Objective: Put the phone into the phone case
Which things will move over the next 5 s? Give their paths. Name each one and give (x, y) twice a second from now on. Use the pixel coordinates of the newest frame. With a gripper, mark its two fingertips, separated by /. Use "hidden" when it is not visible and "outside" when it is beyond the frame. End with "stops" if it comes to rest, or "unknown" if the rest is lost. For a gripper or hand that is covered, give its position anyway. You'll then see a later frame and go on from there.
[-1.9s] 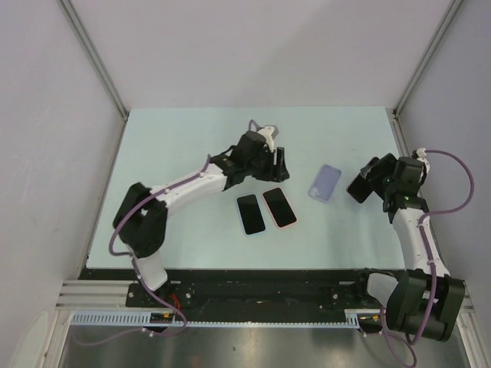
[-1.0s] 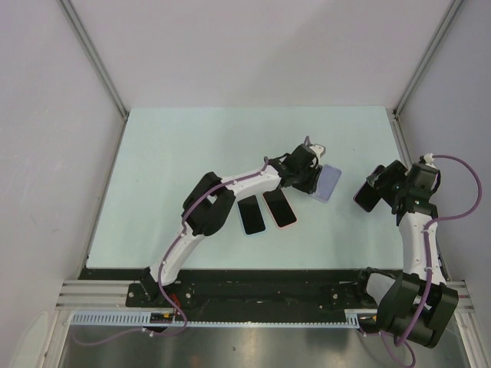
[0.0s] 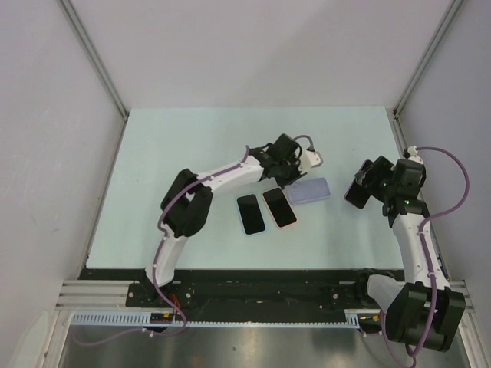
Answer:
black phone: (361, 184) (367, 184) (356, 182) (327, 173) (323, 183) (320, 193) (318, 203) stops
lavender phone case: (309, 190) (308, 209) (316, 205) stops
robot's left gripper: (292, 183)/(292, 183) (299, 192)/(299, 192) (306, 160)/(309, 185) (264, 139)/(286, 160) (210, 158)/(233, 161) (213, 176)/(235, 178) stops
robot's right gripper: (359, 176)/(374, 187) (365, 175)/(381, 186) (351, 175)/(369, 182) (317, 171)/(335, 166) (306, 192)/(319, 179) (308, 210)/(318, 196) (310, 208)/(320, 193) (311, 202)/(322, 188) (311, 206)/(321, 192) (306, 206)/(318, 189) (316, 186)/(335, 175)

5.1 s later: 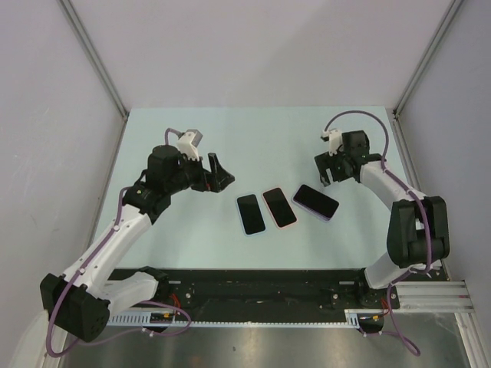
black phone: (316, 201) (316, 201) (311, 205) (307, 206) (305, 206) (308, 209) (321, 217) (320, 217) (315, 216) (316, 217) (320, 218)
lavender phone case: (315, 204) (315, 204) (310, 206) (307, 207) (305, 207) (308, 210) (321, 218) (320, 218) (315, 218) (316, 219) (320, 220)
robot's left gripper: (212, 174)/(233, 177) (249, 192)/(266, 196) (279, 199)/(293, 201) (292, 195)/(306, 197) (288, 190)/(305, 192) (293, 193)/(309, 194) (305, 196)/(321, 197) (299, 204)/(312, 205) (302, 206)/(312, 207) (305, 208)/(312, 208) (308, 211)/(312, 211)
robot's right gripper: (322, 181)/(340, 173) (334, 191)/(347, 192) (327, 206)/(339, 208) (334, 210)/(346, 214) (335, 198)/(347, 204) (339, 193)/(351, 200) (337, 197)/(347, 204) (331, 209)/(339, 214) (324, 216)/(328, 219) (324, 208)/(337, 218) (318, 210)/(330, 219)

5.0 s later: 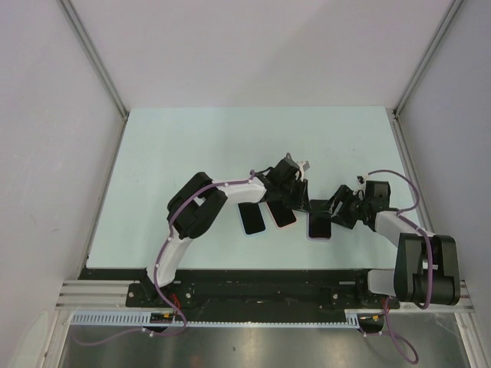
black phone: (320, 219) (317, 218) (317, 218) (317, 217) (316, 217) (311, 213) (296, 204) (286, 207) (284, 202) (282, 197) (281, 196)
lavender phone case: (320, 220) (317, 219) (317, 219) (317, 219) (316, 218) (311, 213) (296, 205) (286, 208) (284, 203) (282, 198) (281, 196)
robot's left gripper: (308, 211)/(312, 211) (307, 210)/(309, 210) (310, 211)/(312, 211) (308, 213)/(314, 213) (309, 213)/(313, 213) (293, 195)/(305, 194) (276, 194)/(286, 193) (282, 204)/(288, 204) (286, 205)/(287, 205) (279, 193)/(279, 192) (279, 192)/(280, 192)
robot's right gripper: (318, 209)/(330, 219) (318, 206)/(326, 215) (319, 206)/(324, 214) (324, 210)/(324, 211) (323, 211)/(324, 214) (316, 207)/(317, 207) (298, 200)/(298, 200) (290, 201)/(290, 201) (288, 210)/(287, 217) (288, 223)/(288, 227) (287, 218)/(286, 222)

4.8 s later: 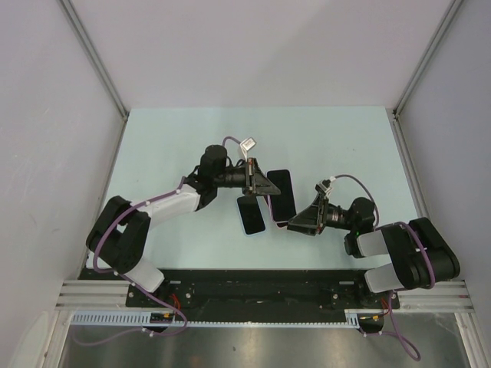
black phone: (281, 195) (280, 196) (281, 197) (283, 207) (288, 207) (290, 205) (289, 208) (286, 214) (296, 201) (302, 202) (307, 203)
lavender phone case: (281, 196) (280, 197) (281, 198) (283, 208) (288, 207) (290, 205) (289, 208) (286, 214) (296, 201) (302, 202) (307, 204)
robot's left gripper: (279, 192)/(280, 192) (279, 194)/(279, 194) (279, 195)/(279, 195) (280, 206)/(281, 205) (278, 217)/(280, 216) (276, 220)/(277, 220) (271, 224)/(276, 224) (279, 218)/(280, 218) (262, 209)/(274, 210) (227, 182)/(246, 189) (222, 185)/(242, 193)
robot's right gripper: (288, 220)/(287, 225) (284, 219)/(284, 220) (284, 216)/(284, 217) (289, 204)/(287, 207) (294, 196)/(294, 196) (296, 194)/(296, 194) (295, 198)/(295, 198) (291, 204)/(291, 204) (301, 193)/(301, 193) (315, 180)/(316, 181) (311, 195)/(312, 195)

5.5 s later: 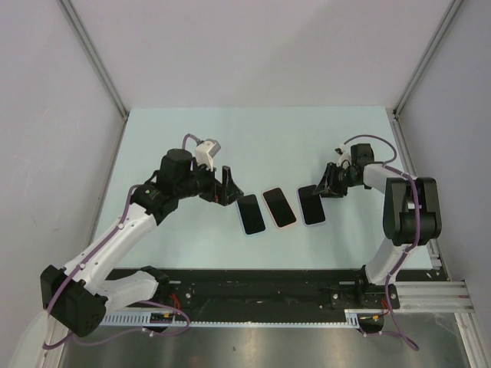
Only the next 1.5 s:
robot's left gripper: (222, 185)/(242, 193) (221, 184)/(241, 192) (216, 175)/(236, 185) (214, 175)/(234, 188)
robot's right gripper: (314, 193)/(320, 195) (315, 185)/(323, 186) (311, 181)/(331, 183) (318, 187)/(337, 192)

